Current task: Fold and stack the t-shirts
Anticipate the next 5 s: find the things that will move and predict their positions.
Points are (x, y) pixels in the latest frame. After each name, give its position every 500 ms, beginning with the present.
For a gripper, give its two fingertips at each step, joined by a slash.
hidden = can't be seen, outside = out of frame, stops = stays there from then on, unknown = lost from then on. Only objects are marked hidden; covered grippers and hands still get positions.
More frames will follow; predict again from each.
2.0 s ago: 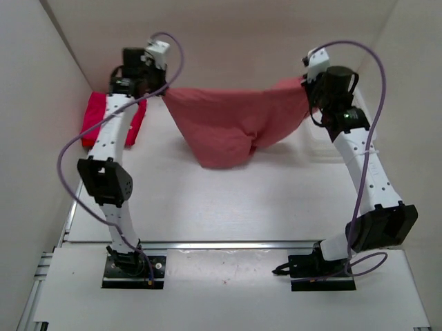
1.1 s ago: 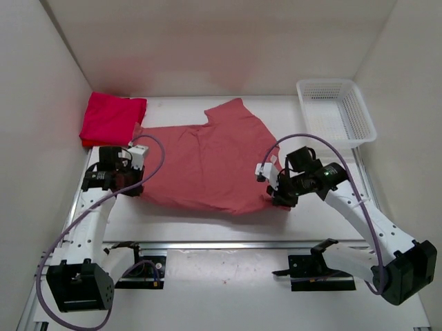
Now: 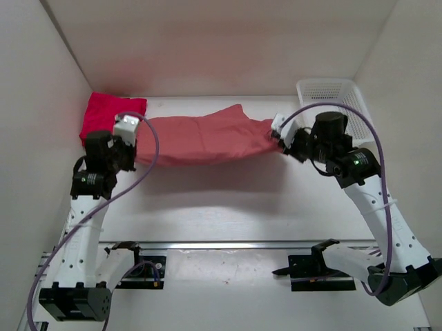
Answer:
salmon t-shirt: (206, 139) (208, 163) (208, 174) (207, 173) (207, 173) (207, 173) (207, 173) (214, 179) (221, 187) stops
left gripper: (133, 169)/(135, 168) (130, 192)/(132, 191) (129, 199)/(131, 198) (130, 194)/(132, 193) (117, 190)/(129, 188) (108, 196)/(127, 196) (116, 206)/(129, 209) (125, 214)/(127, 214) (112, 214)/(130, 218) (118, 173)/(142, 177) (128, 151)/(150, 154)
right gripper: (282, 149)/(284, 151) (272, 173)/(274, 175) (264, 178)/(267, 182) (256, 170)/(262, 175) (261, 156)/(271, 169) (276, 174)/(287, 185) (281, 210)/(289, 208) (292, 215)/(295, 214) (288, 196)/(299, 209) (267, 147)/(281, 151) (257, 127)/(271, 124)

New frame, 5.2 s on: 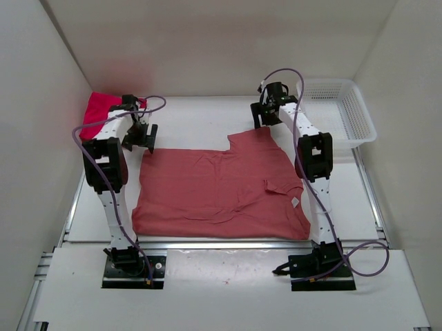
salmon t-shirt: (223, 190) (223, 190) (221, 193) (219, 203) (218, 209) (218, 209) (219, 209) (220, 207) (221, 206) (217, 202) (210, 198)
left gripper: (130, 151)/(151, 153) (143, 155)/(152, 155) (147, 160)/(150, 160) (142, 181)/(144, 181) (134, 204)/(138, 203) (124, 210)/(131, 210) (122, 208)/(129, 207) (126, 199)/(131, 199) (129, 189)/(133, 190) (130, 189)/(133, 190) (127, 197)/(130, 197)
right gripper: (256, 128)/(271, 126) (259, 131)/(265, 130) (266, 147)/(268, 147) (275, 185)/(278, 185) (279, 208)/(284, 208) (280, 203)/(290, 204) (283, 198)/(293, 199) (287, 194)/(294, 195) (291, 190)/(295, 190) (287, 178)/(289, 178) (275, 160)/(277, 160)

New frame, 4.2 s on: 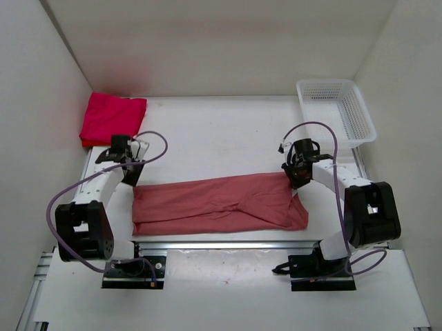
salmon t-shirt: (221, 205) (214, 200) (207, 196) (202, 191) (202, 191) (202, 191) (199, 186) (192, 174) (189, 165) stops
left gripper: (131, 185)/(134, 186) (128, 193)/(131, 194) (126, 201)/(128, 201) (119, 202)/(126, 205) (118, 191)/(130, 195) (114, 194)/(131, 199) (111, 198)/(127, 201) (109, 200)/(126, 203) (112, 197)/(130, 199) (109, 193)/(128, 193) (104, 194)/(124, 189)
right gripper: (293, 188)/(296, 188) (281, 169)/(283, 169) (269, 151)/(271, 151) (242, 121)/(247, 120) (261, 176)/(273, 171) (272, 195)/(288, 196) (273, 176)/(281, 177) (257, 143)/(263, 144) (246, 135)/(261, 136) (215, 168)/(232, 168) (190, 189)/(207, 186)

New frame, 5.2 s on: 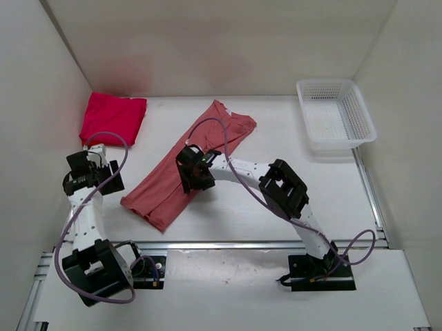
salmon t-shirt: (189, 165) (209, 168) (229, 173) (231, 174) (231, 174) (231, 174) (230, 169) (230, 159) (230, 149) stops
left gripper: (103, 194)/(124, 189) (120, 190)/(134, 186) (150, 186)/(158, 185) (193, 211)/(200, 214) (199, 222)/(206, 227) (204, 233)/(211, 239) (208, 227)/(212, 230) (210, 203)/(212, 205) (206, 166)/(208, 167) (205, 158)/(210, 161) (185, 148)/(199, 150)
right gripper: (186, 193)/(202, 190) (224, 189)/(232, 187) (256, 193)/(267, 189) (248, 216)/(260, 213) (250, 228)/(261, 224) (251, 240)/(261, 235) (250, 227)/(253, 226) (248, 200)/(251, 200) (250, 170)/(253, 170) (249, 156)/(255, 156) (239, 151)/(250, 151)

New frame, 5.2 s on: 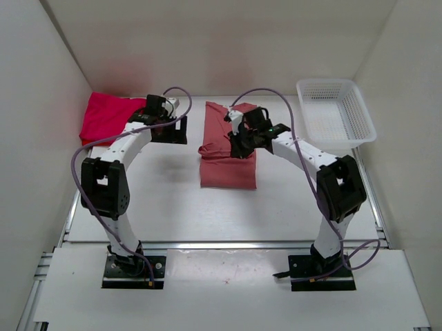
salmon t-shirt: (229, 146) (229, 146) (229, 146) (229, 146) (229, 146) (229, 148) (219, 163) (221, 170) (222, 167) (222, 154) (223, 143)
left gripper: (172, 143)/(186, 143) (183, 173)/(201, 177) (178, 176)/(197, 178) (188, 177)/(206, 180) (198, 183)/(209, 185) (203, 186)/(205, 187) (196, 205)/(198, 207) (190, 197)/(193, 198) (195, 171)/(198, 172) (206, 143)/(208, 144) (206, 132)/(211, 131)
right gripper: (231, 157)/(241, 157) (228, 159)/(233, 159) (229, 141)/(235, 141) (247, 153)/(260, 152) (251, 187)/(262, 187) (250, 189)/(252, 189) (247, 192)/(249, 192) (247, 197)/(249, 197) (249, 169)/(251, 170) (250, 146)/(253, 147) (245, 122)/(257, 121)

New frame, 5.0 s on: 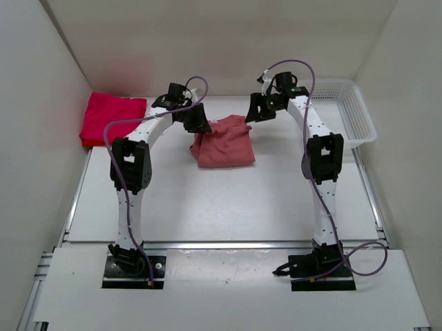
salmon t-shirt: (223, 143) (223, 143) (223, 143) (224, 145) (223, 180) (222, 183) (222, 183) (221, 182) (218, 173) (213, 164) (211, 160)
left gripper: (207, 132)/(211, 132) (182, 122)/(200, 121) (189, 137)/(208, 139) (197, 156)/(206, 158) (188, 193)/(205, 193) (190, 166)/(209, 168) (197, 167)/(211, 170) (203, 169)/(206, 170) (197, 158)/(200, 158) (186, 152)/(193, 150) (175, 147)/(191, 145)
right gripper: (245, 122)/(257, 121) (247, 121)/(262, 119) (248, 146)/(265, 145) (242, 157)/(251, 154) (243, 193)/(255, 192) (244, 172)/(259, 169) (242, 169)/(255, 168) (242, 169)/(248, 169) (239, 156)/(243, 157) (235, 144)/(241, 145) (233, 138)/(247, 135)

